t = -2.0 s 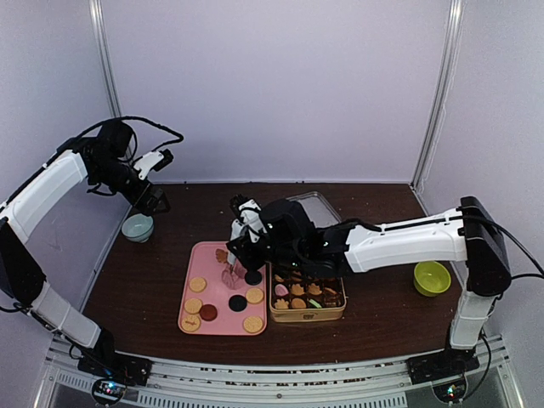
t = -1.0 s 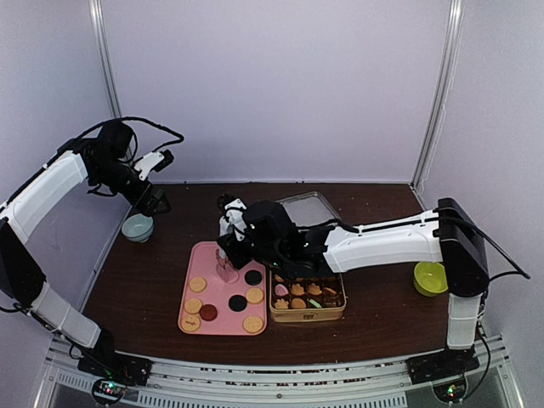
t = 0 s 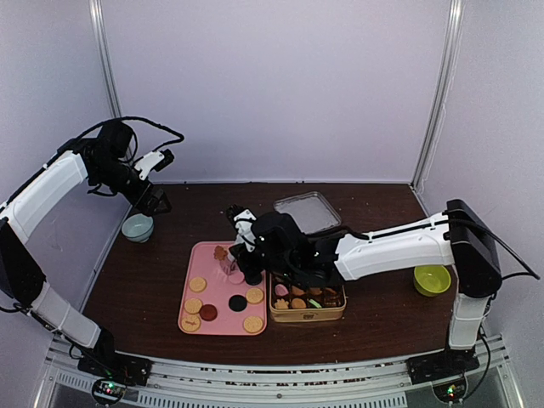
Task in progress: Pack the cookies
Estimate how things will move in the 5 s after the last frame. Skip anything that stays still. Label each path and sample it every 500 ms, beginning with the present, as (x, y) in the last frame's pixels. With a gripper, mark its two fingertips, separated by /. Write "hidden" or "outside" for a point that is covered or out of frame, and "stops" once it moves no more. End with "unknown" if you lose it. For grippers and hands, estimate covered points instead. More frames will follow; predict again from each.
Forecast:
metal tongs with white handle: (235, 247) (238, 253) (238, 264) (235, 278) (235, 278) (237, 277) stops
robot's left gripper: (152, 192)/(170, 209) (152, 193)/(170, 210) (152, 193)/(170, 210) (155, 198)/(172, 216) (163, 217)/(175, 236) (163, 216)/(175, 236) (163, 216)/(175, 236) (164, 216)/(175, 236) (165, 216)/(175, 236) (166, 217)/(176, 237) (170, 222)/(177, 242)
robot's right gripper: (231, 250)/(240, 244) (232, 251)/(245, 241) (233, 249)/(244, 241) (228, 242)/(238, 235) (237, 287)/(244, 282) (240, 283)/(245, 279) (242, 266)/(245, 264) (243, 276)/(244, 275) (245, 278)/(248, 276) (243, 276)/(248, 274) (243, 270)/(249, 266)

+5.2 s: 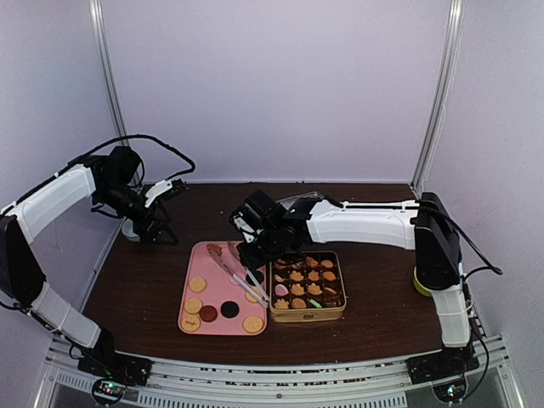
metal tongs with white handle: (240, 275) (239, 275) (238, 275) (238, 271) (230, 273) (229, 269) (240, 256) (255, 203) (261, 179) (259, 174) (257, 177)
brown leaf-shaped cookie: (214, 250) (213, 250) (210, 252) (203, 255) stops
robot's left gripper: (171, 222)/(177, 243) (172, 225)/(176, 246) (174, 226)/(177, 247) (188, 237)/(181, 262) (193, 241)/(187, 256) (190, 256)/(186, 263) (194, 264)/(194, 265) (220, 223)/(220, 224) (227, 202)/(227, 202) (226, 201)/(226, 201) (228, 207)/(227, 207)
robot's right gripper: (244, 262)/(251, 259) (248, 273)/(256, 269) (251, 279)/(253, 278) (253, 274)/(254, 274) (242, 275)/(243, 274) (240, 268)/(240, 267) (239, 261)/(256, 245) (294, 190)/(318, 189) (276, 181)/(286, 187) (266, 165)/(270, 170) (266, 162)/(272, 168)

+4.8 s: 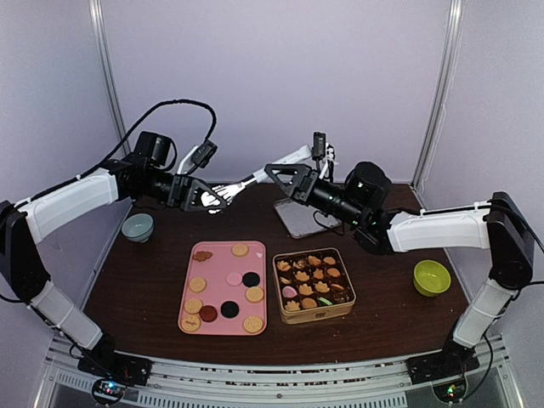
metal tongs with white handle: (258, 177) (257, 176) (256, 175) (254, 179) (253, 202) (235, 234) (226, 243) stops
robot's left gripper: (227, 205)/(226, 205) (228, 206)/(228, 206) (227, 207)/(227, 207) (225, 213)/(225, 213) (216, 209)/(213, 215) (134, 183)/(155, 192) (114, 197)/(140, 209) (122, 203)/(146, 215) stops
robot's right gripper: (266, 168)/(270, 173) (271, 158)/(273, 165) (262, 157)/(263, 163) (258, 161)/(260, 166) (254, 179)/(262, 179) (223, 234)/(235, 227) (215, 237)/(227, 229) (214, 244)/(227, 234) (214, 243)/(227, 235) (210, 235)/(223, 226) (211, 242)/(224, 233)

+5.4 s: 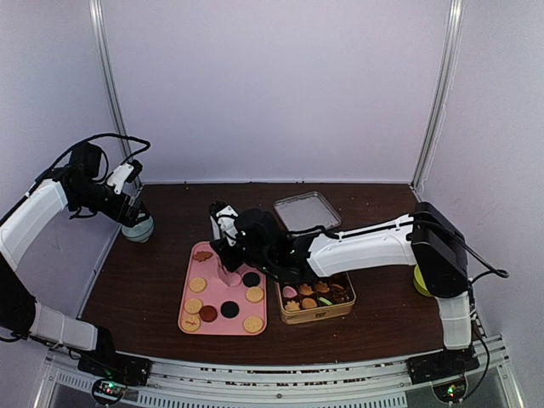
metal tongs with white handle: (223, 247) (236, 238) (257, 213) (329, 237) (348, 251) (348, 251) (347, 247) (350, 244) (349, 250) (345, 256) (349, 255)
round pink cookie: (234, 279) (242, 272) (256, 252) (320, 277) (340, 291) (341, 295) stops
robot's right gripper: (213, 244)/(226, 235) (218, 244)/(229, 237) (243, 205)/(256, 199) (331, 235)/(343, 230) (340, 245)/(352, 240) (338, 247)/(355, 241) (338, 232)/(351, 226) (343, 231)/(351, 227) (338, 238)/(345, 234) (334, 246)/(342, 242) (344, 242)/(351, 239)

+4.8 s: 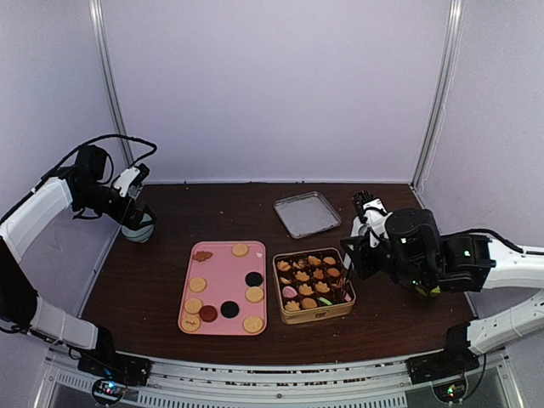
metal tongs with white handle: (350, 256) (346, 253) (343, 250) (249, 260) (217, 284) (215, 290) stops
round black cookie: (230, 309) (230, 309) (230, 309) (230, 309) (243, 309) stops
robot's left gripper: (136, 208)/(156, 220) (136, 208)/(156, 221) (136, 208)/(156, 221) (135, 211)/(155, 223) (136, 213)/(155, 225) (136, 213)/(155, 226) (135, 213)/(155, 225) (137, 214)/(155, 226) (142, 219)/(159, 232) (150, 232)/(165, 245) (153, 230)/(166, 244)
robot's right gripper: (342, 242)/(350, 239) (338, 247)/(346, 243) (342, 239)/(350, 235) (219, 233)/(226, 229) (197, 262)/(210, 256) (216, 242)/(235, 239) (323, 208)/(343, 213) (320, 220)/(338, 224) (326, 225)/(341, 228) (328, 222)/(341, 228) (331, 231)/(344, 235)

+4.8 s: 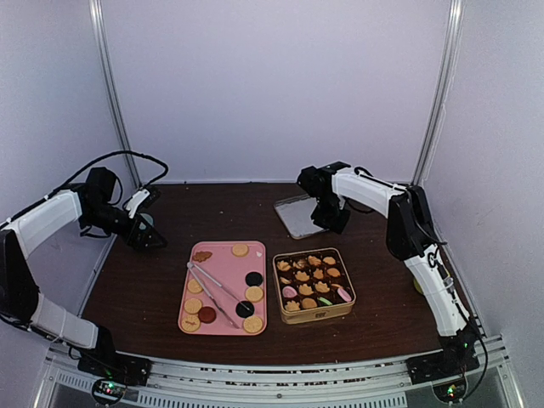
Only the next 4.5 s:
silver square tin lid: (307, 215) (313, 224) (322, 227) (326, 229) (326, 229) (326, 229) (326, 229) (320, 229) (314, 212) (301, 195)
robot's left gripper: (153, 231)/(166, 244) (155, 229)/(167, 243) (156, 232)/(167, 246) (162, 218)/(170, 231) (180, 211)/(187, 223) (180, 214)/(186, 226) (179, 216)/(185, 229) (177, 217)/(183, 230) (179, 217)/(184, 228) (205, 199)/(211, 202)
robot's right gripper: (329, 228)/(342, 233) (338, 238)/(350, 241) (352, 243)/(352, 243) (346, 204)/(346, 204) (344, 225)/(357, 233) (347, 239)/(358, 247) (351, 243)/(357, 247) (353, 241)/(354, 241) (350, 203)/(350, 203) (336, 188)/(336, 188)

